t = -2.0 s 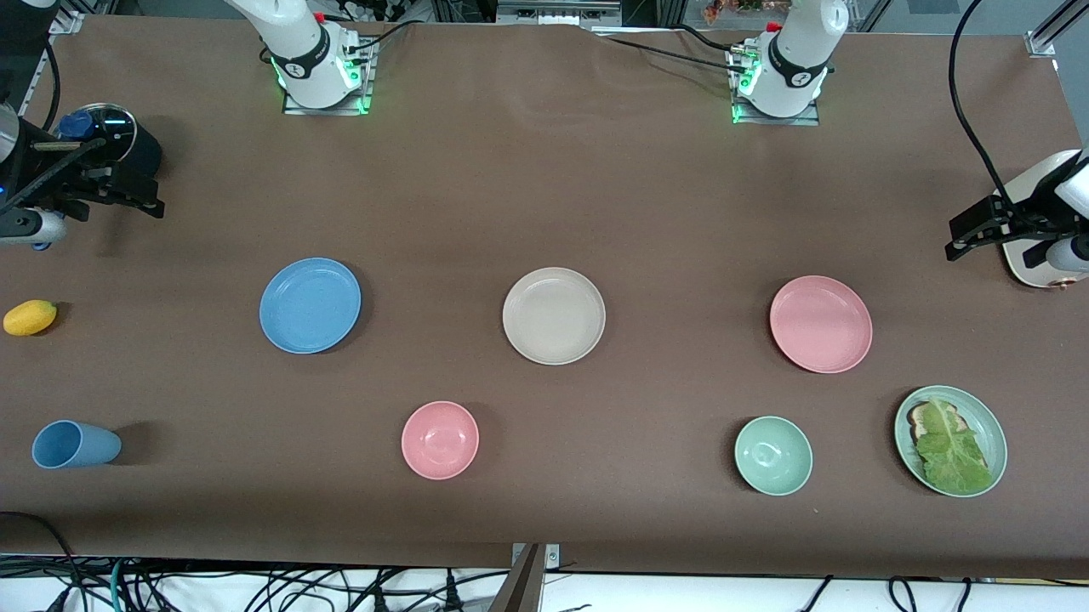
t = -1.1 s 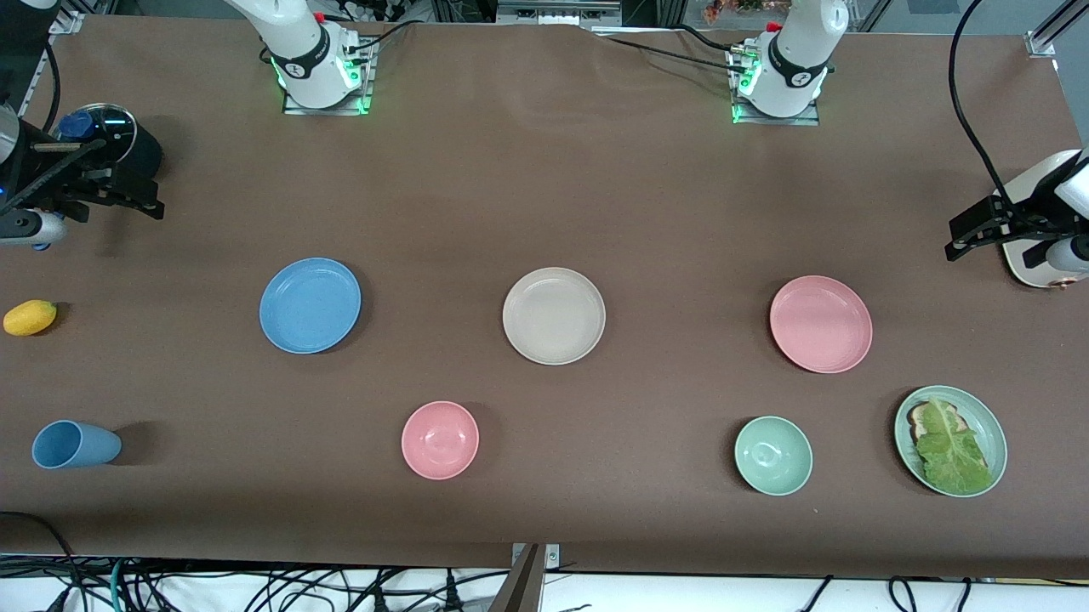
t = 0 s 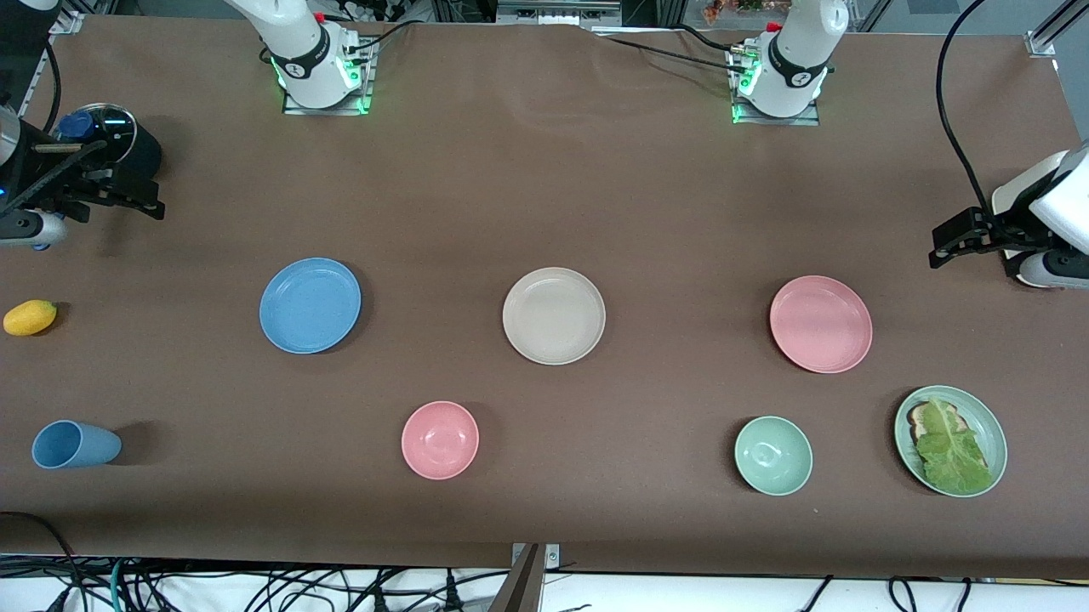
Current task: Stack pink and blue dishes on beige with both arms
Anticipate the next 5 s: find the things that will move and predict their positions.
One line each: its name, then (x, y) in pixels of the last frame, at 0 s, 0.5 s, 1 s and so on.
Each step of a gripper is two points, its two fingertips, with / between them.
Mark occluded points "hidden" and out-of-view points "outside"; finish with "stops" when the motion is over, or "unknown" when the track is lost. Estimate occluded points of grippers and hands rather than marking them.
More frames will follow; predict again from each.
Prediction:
pink plate: (820, 323) (820, 323) (820, 323) (820, 323) (820, 323) (820, 323) (820, 323) (820, 323) (768, 319) (695, 312) (623, 306)
robot's left gripper: (934, 261)/(1004, 269) (942, 265)/(1013, 272) (943, 266)/(1014, 273) (946, 274)/(1015, 280) (902, 313)/(957, 316) (875, 321)/(921, 322) (856, 314)/(898, 320) (856, 311)/(875, 314) (859, 317)/(862, 318) (811, 313)/(814, 313) (684, 298)/(687, 297)
robot's right gripper: (90, 216)/(159, 213) (90, 217)/(159, 214) (90, 217)/(158, 215) (89, 217)/(158, 215) (88, 218)/(157, 216) (74, 227)/(143, 227) (65, 230)/(134, 231) (91, 244)/(156, 243) (129, 259)/(188, 252) (174, 290)/(225, 285) (214, 292)/(260, 290)

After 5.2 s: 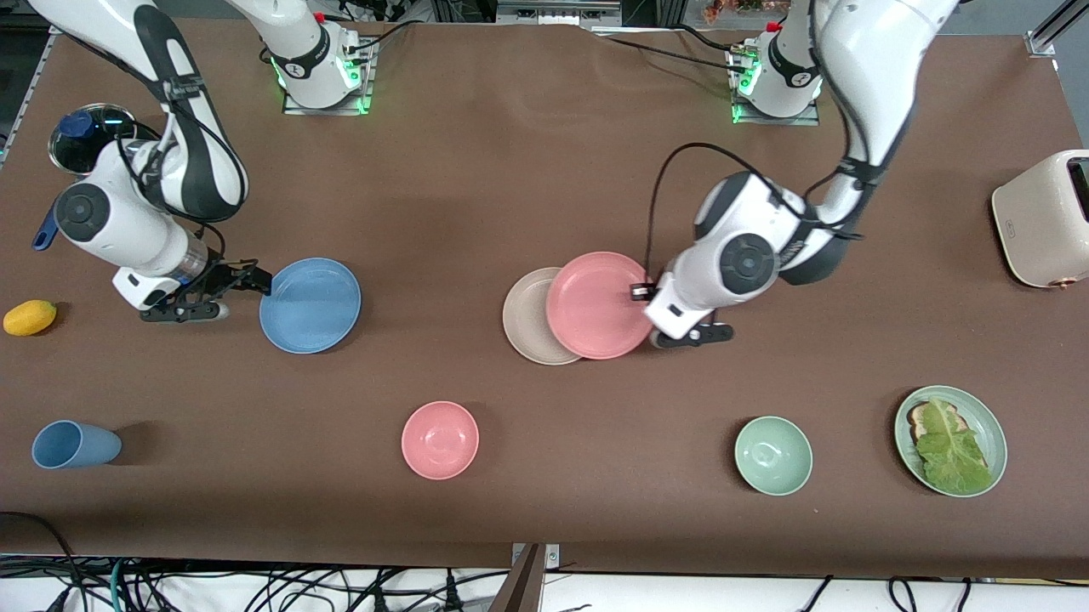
pink plate: (601, 304) (564, 314) (558, 315) stops
blue plate: (310, 304) (310, 304) (308, 304) (307, 304) (310, 305) (354, 306) (458, 301) (535, 302) (552, 309) stops
robot's left gripper: (648, 293)/(651, 293) (607, 300)/(611, 299) (626, 336)/(662, 328) (733, 361)/(778, 348) (813, 354)/(859, 345) (885, 320)/(941, 314) (926, 262)/(989, 258) (910, 249)/(974, 248) (915, 245)/(979, 247) (918, 242)/(984, 244) (918, 237)/(985, 240)
robot's right gripper: (221, 294)/(266, 291) (236, 301)/(277, 300) (245, 302)/(277, 301) (261, 302)/(269, 302) (258, 303)/(260, 303) (281, 310)/(283, 310) (414, 291)/(416, 291) (489, 285)/(491, 286) (502, 293)/(504, 293) (507, 292)/(509, 292) (503, 289)/(515, 293)

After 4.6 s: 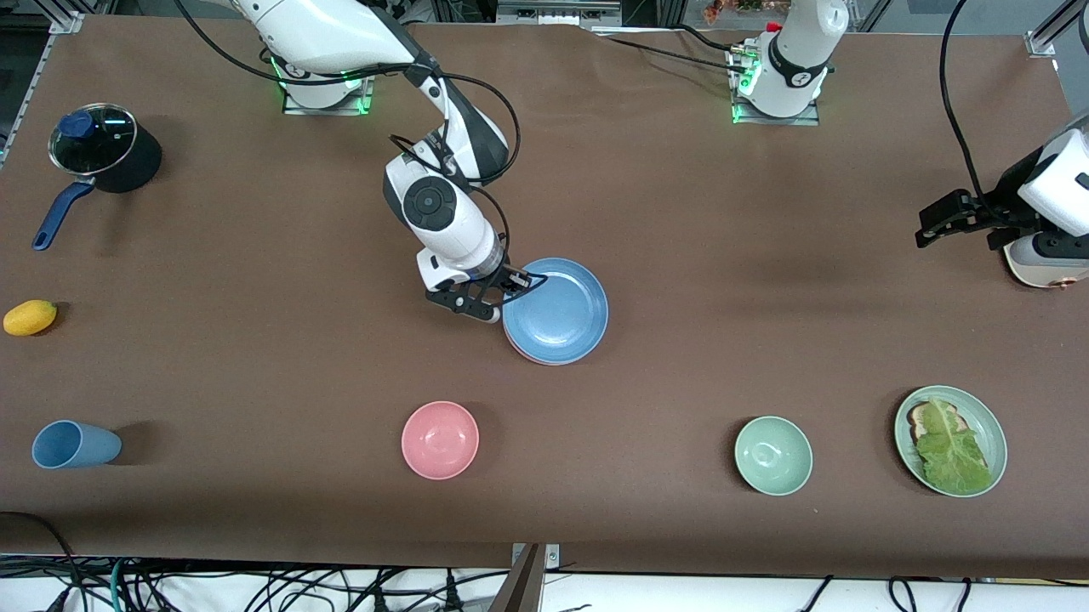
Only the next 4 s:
robot's right gripper: (508, 291)/(510, 292) (499, 288)/(518, 295) (448, 294)/(491, 310) (310, 307)/(361, 319) (229, 260)/(287, 266) (189, 250)/(250, 254) (170, 236)/(233, 238) (159, 234)/(223, 235) (155, 233)/(221, 235)

